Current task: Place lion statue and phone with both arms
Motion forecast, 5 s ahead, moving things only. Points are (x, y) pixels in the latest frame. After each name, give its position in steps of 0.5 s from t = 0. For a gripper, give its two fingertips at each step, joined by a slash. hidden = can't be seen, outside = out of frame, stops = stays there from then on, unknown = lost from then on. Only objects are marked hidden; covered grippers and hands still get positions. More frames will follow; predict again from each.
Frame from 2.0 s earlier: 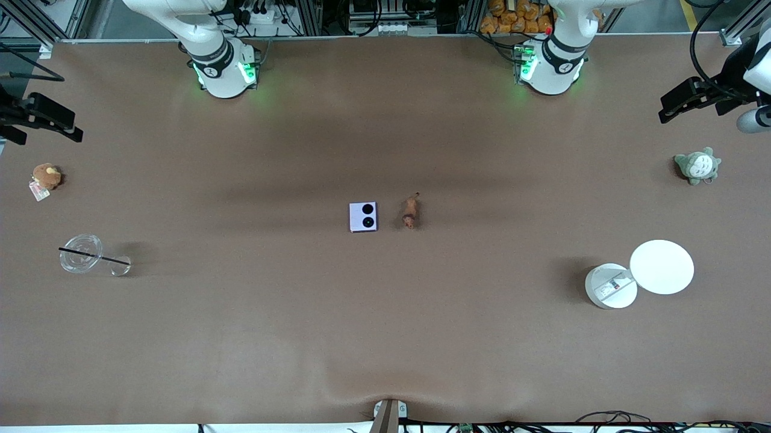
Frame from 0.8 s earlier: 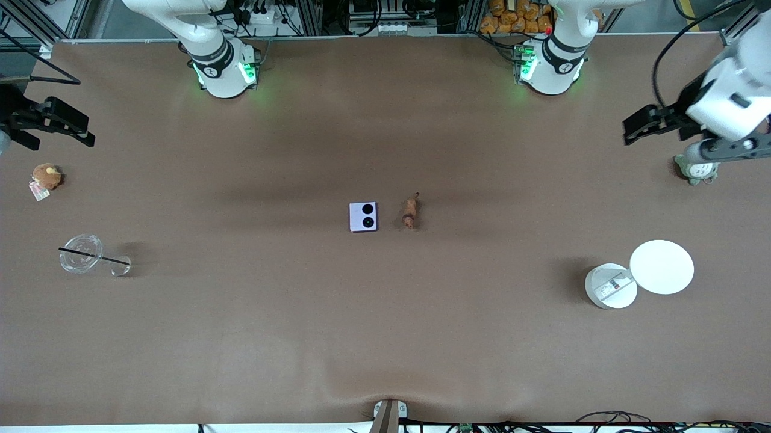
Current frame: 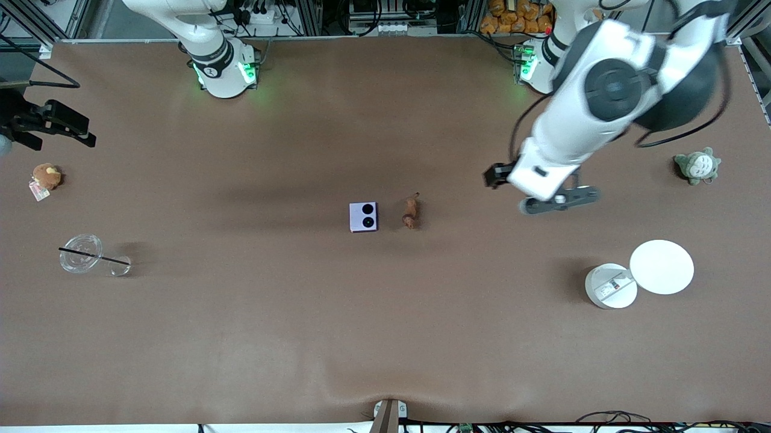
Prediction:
robot's left gripper: (495, 187)/(536, 178) (433, 195)/(471, 189) (403, 201)/(438, 197) (392, 208)/(425, 203) (389, 212)/(421, 207) (395, 217)/(423, 214) (410, 220)/(422, 219) (461, 219)/(475, 218) (536, 243)/(551, 243) (558, 268)/(572, 269) (558, 274)/(572, 276)
robot's right gripper: (43, 146)/(93, 143) (53, 142)/(101, 139) (58, 147)/(105, 144) (59, 147)/(106, 144) (58, 147)/(105, 144) (57, 147)/(104, 145) (57, 148)/(104, 145) (93, 151)/(135, 145) (172, 174)/(211, 170) (258, 197)/(297, 196) (320, 214)/(355, 212)

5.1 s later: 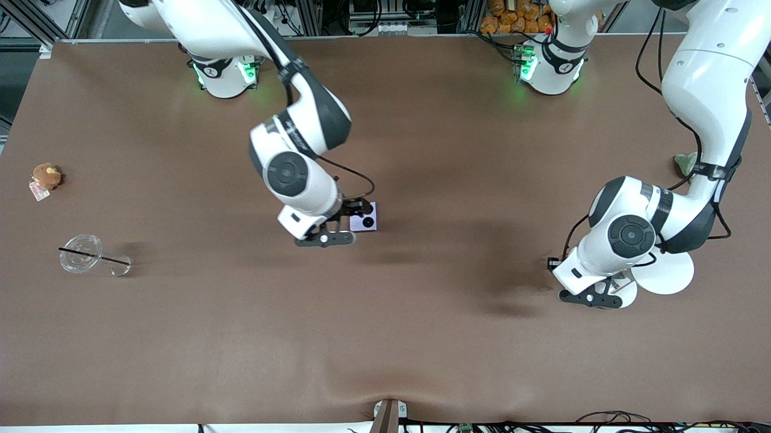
lavender flip phone: (363, 216) (363, 216) (363, 216) (363, 216) (363, 216) (349, 221) (287, 241) (225, 261) (184, 265) (152, 263) (156, 264)
robot's left gripper: (560, 275)/(574, 277) (558, 283)/(572, 284) (560, 288)/(574, 289) (563, 289)/(577, 291) (561, 291)/(587, 294) (547, 285)/(584, 290) (549, 269)/(591, 275) (564, 230)/(613, 230) (589, 177)/(642, 173) (613, 146)/(670, 139) (656, 134)/(707, 130)
robot's right gripper: (326, 216)/(360, 213) (348, 216)/(380, 211) (344, 219)/(375, 216) (346, 219)/(376, 216) (351, 218)/(380, 214) (351, 216)/(377, 213) (307, 235)/(336, 237) (218, 263)/(247, 265) (148, 261)/(177, 264) (140, 261)/(167, 264) (143, 262)/(170, 264)

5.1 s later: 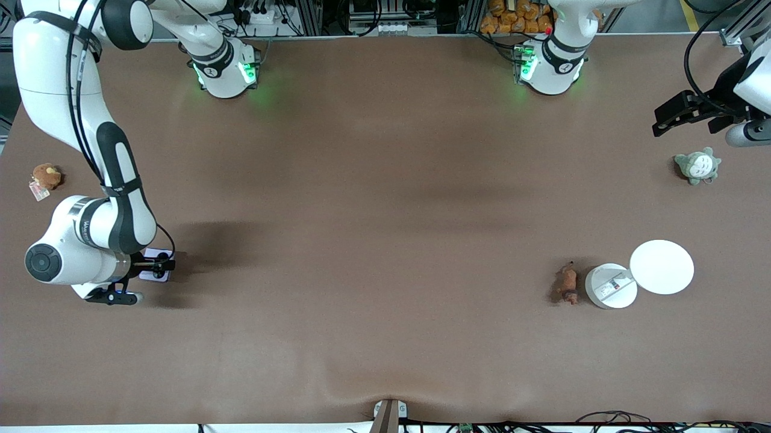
robot's left gripper: (656, 134)/(707, 130) (650, 127)/(701, 123) (663, 128)/(713, 122) (662, 129)/(712, 123) (662, 129)/(711, 123) (660, 124)/(709, 117) (657, 123)/(707, 117) (642, 118)/(692, 112) stops
robot's right gripper: (144, 263)/(171, 264) (149, 261)/(176, 263) (146, 266)/(177, 267) (138, 266)/(172, 265) (135, 259)/(173, 251) (78, 208)/(126, 195) (10, 139)/(62, 137) (16, 132)/(64, 134) (18, 126)/(68, 128) stops

